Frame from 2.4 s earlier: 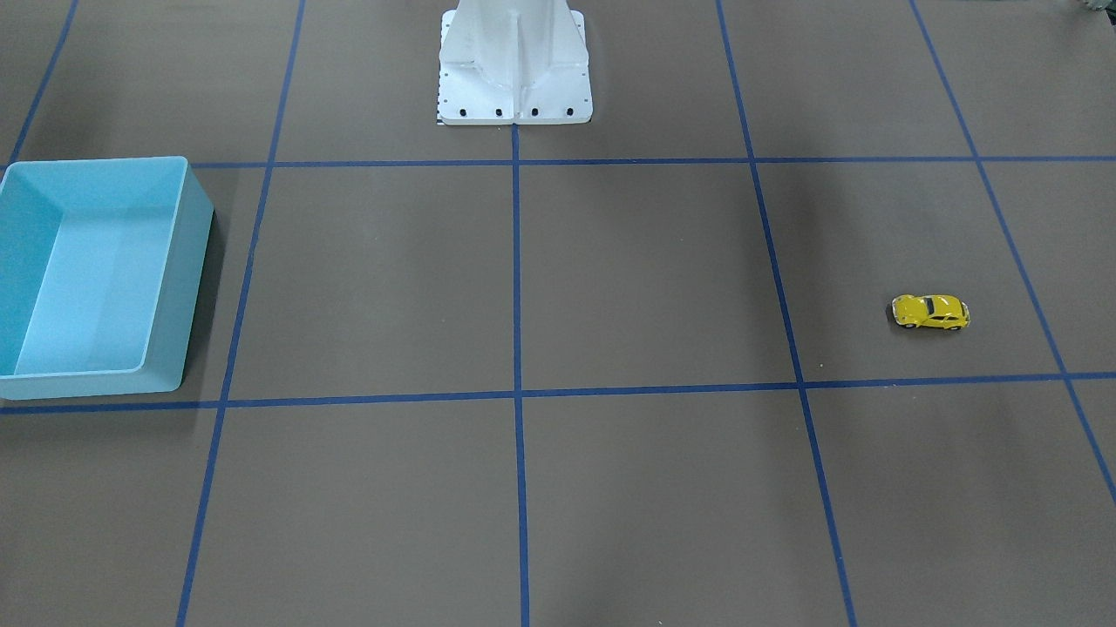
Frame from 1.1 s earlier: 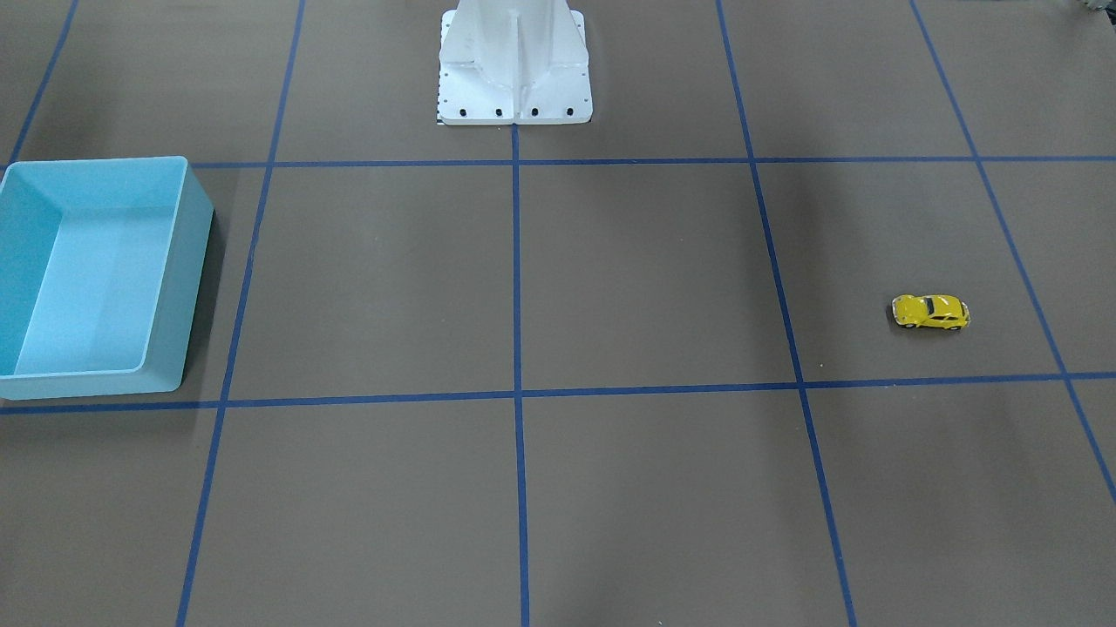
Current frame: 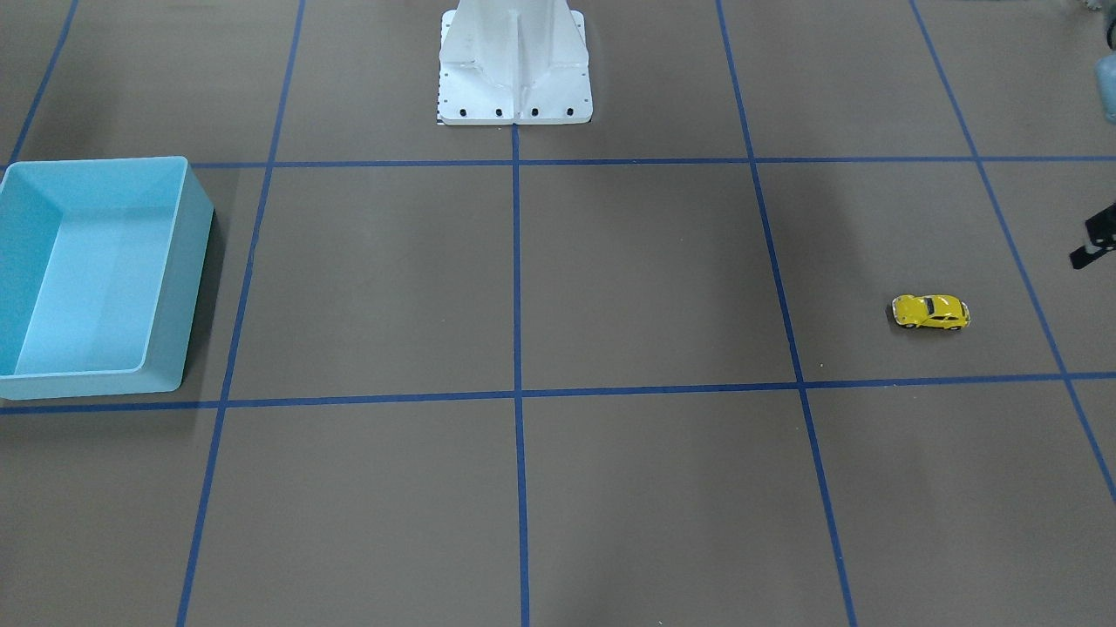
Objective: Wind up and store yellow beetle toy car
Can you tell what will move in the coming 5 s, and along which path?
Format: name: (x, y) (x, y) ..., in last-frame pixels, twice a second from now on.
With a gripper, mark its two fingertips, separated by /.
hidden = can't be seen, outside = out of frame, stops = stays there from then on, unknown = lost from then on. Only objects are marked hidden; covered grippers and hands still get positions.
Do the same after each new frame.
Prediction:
robot's left gripper: outside/(1077, 265) (971, 279)/(912, 237) (961, 295)/(925, 237) (924, 288)/(902, 228) (913, 305)/(901, 248) (930, 314)/(919, 259) (926, 329)/(915, 275) (914, 334)/(903, 282) (916, 332)/(906, 281) (918, 329)/(908, 283) (916, 325)/(909, 294)

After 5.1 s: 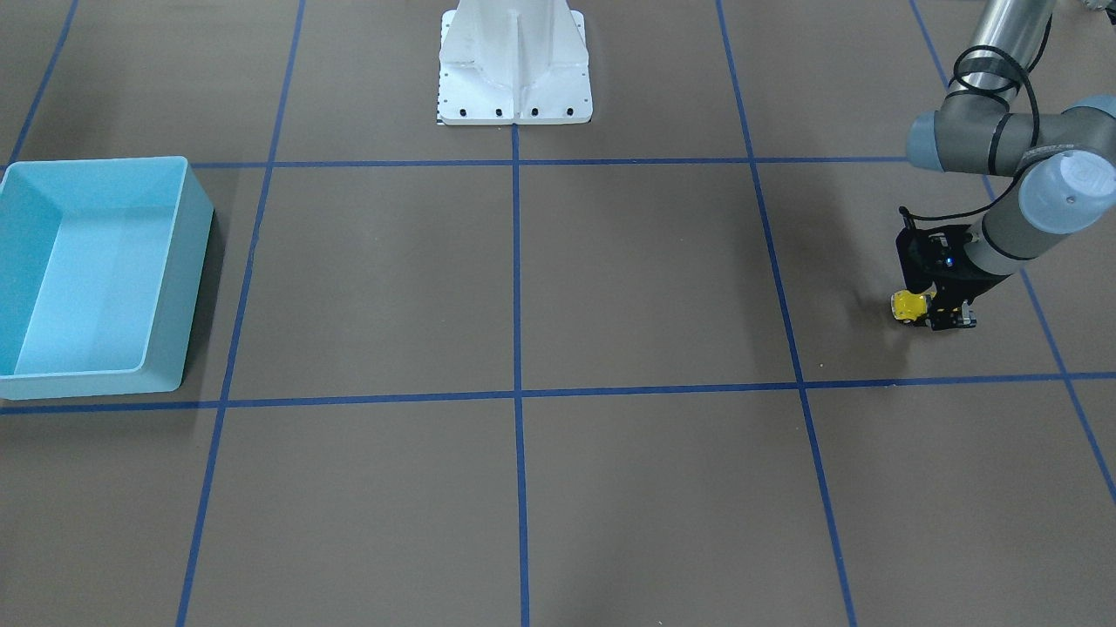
yellow beetle toy car: (928, 308) (931, 291) (934, 283) (938, 275) (941, 270) (944, 269) (950, 266) (955, 262) (963, 260) (971, 258) (976, 257)
robot's left gripper: (915, 324)/(909, 296) (917, 312)/(909, 284) (927, 291)/(916, 263) (923, 285)/(915, 257) (925, 287)/(918, 259) (929, 287)/(922, 260) (936, 279)/(929, 252) (941, 277)/(933, 251) (951, 275)/(943, 249) (958, 274)/(950, 248) (963, 273)/(955, 247)

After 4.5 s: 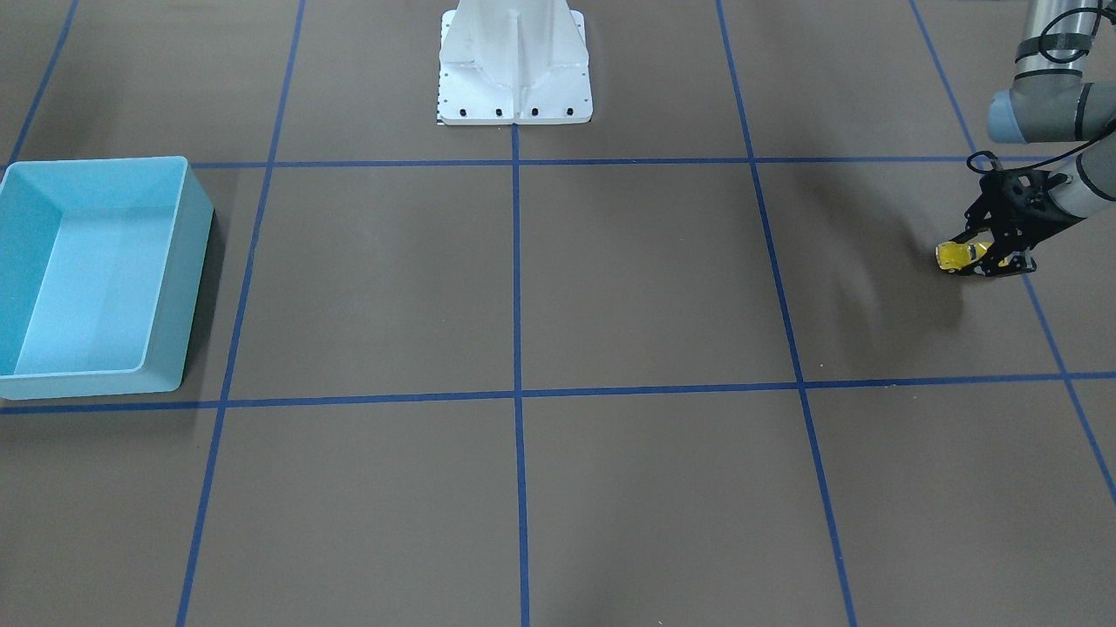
yellow beetle toy car: (971, 258) (976, 257) (981, 255) (986, 254) (990, 252) (994, 252) (991, 250) (912, 243) (794, 233) (612, 217) (536, 211)
robot's left gripper: (958, 274)/(950, 248) (963, 273)/(955, 247) (969, 271)/(960, 245) (975, 269)/(966, 244) (978, 268)/(969, 242) (981, 267)/(972, 242) (985, 266)/(976, 240) (1003, 275)/(984, 229) (1008, 277)/(988, 230) (1011, 280)/(990, 233) (1016, 283)/(991, 233)

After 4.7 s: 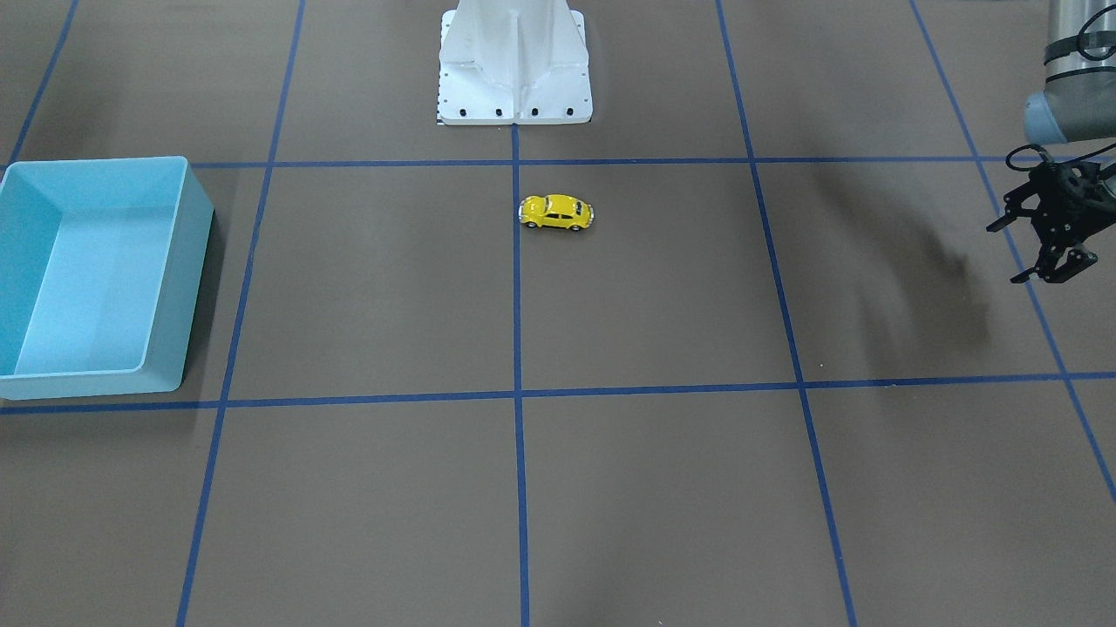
yellow beetle toy car: (556, 212) (527, 210) (498, 208) stops
robot's left gripper: (1011, 282)/(989, 234) (1023, 286)/(996, 236) (1046, 313)/(999, 265) (1075, 338)/(1010, 297) outside/(1103, 295) outside outside outside outside outside outside
robot's right gripper: outside outside outside outside outside outside (84, 263)/(1, 323) (221, 223)/(179, 296) (308, 205)/(298, 272) (369, 205)/(383, 264) (428, 198)/(442, 258)

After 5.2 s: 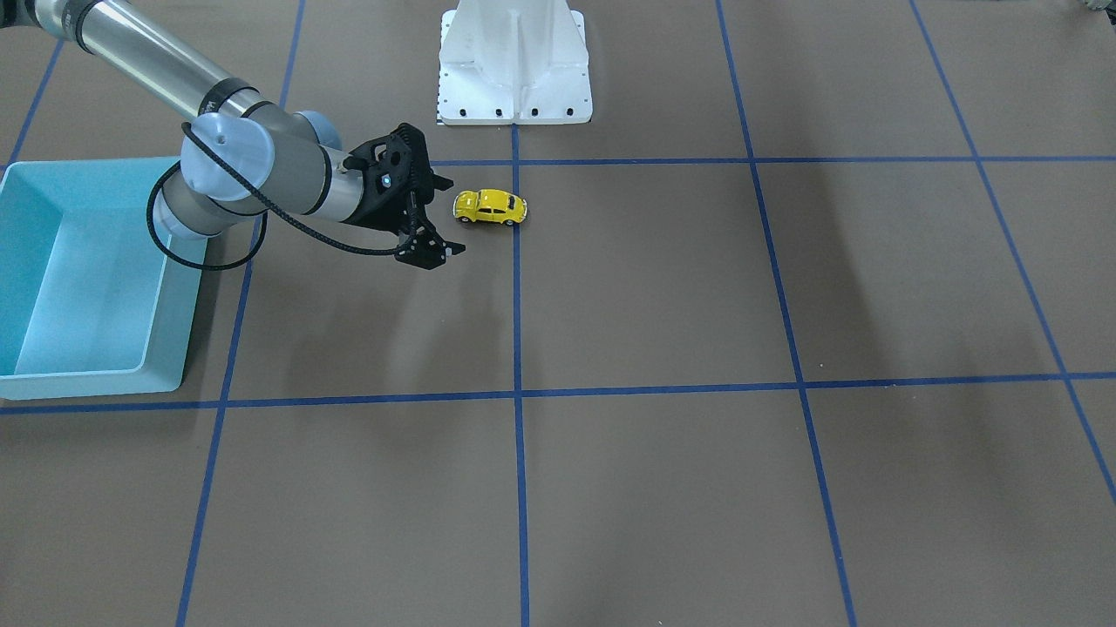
robot's right gripper: (450, 191)/(461, 250) (484, 172)/(483, 230) (482, 179)/(474, 235) (478, 166)/(480, 218) (463, 150)/(470, 197) (457, 175)/(457, 225) (471, 173)/(466, 222) (474, 182)/(467, 229) (479, 173)/(474, 218) (473, 193)/(466, 236) (478, 203)/(473, 230)

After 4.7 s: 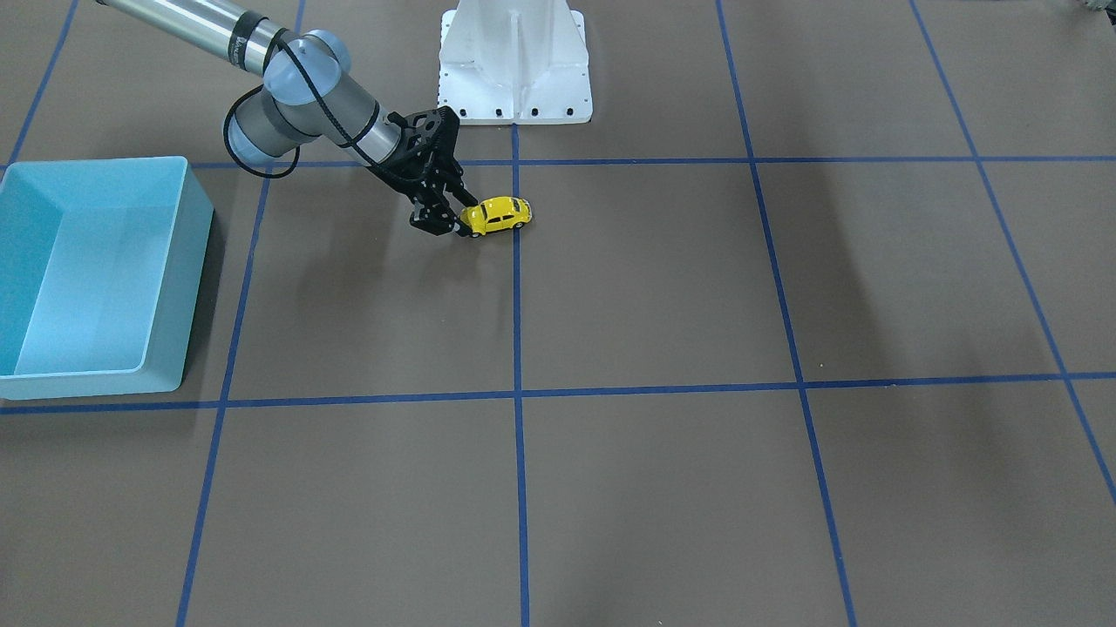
yellow beetle toy car: (495, 216) (503, 214) (511, 211) (514, 210) (479, 221) (422, 241) (360, 260) (232, 268) (103, 275) (49, 290) (59, 312)
robot's right gripper: (473, 204)/(468, 236) (480, 201)/(475, 230) (484, 192)/(479, 230) (498, 192)/(493, 233) (503, 206)/(498, 238) (464, 239)/(455, 269) (347, 240)/(328, 276) (144, 238)/(118, 273) (35, 243)/(5, 275) (29, 279)/outside (40, 276)/outside

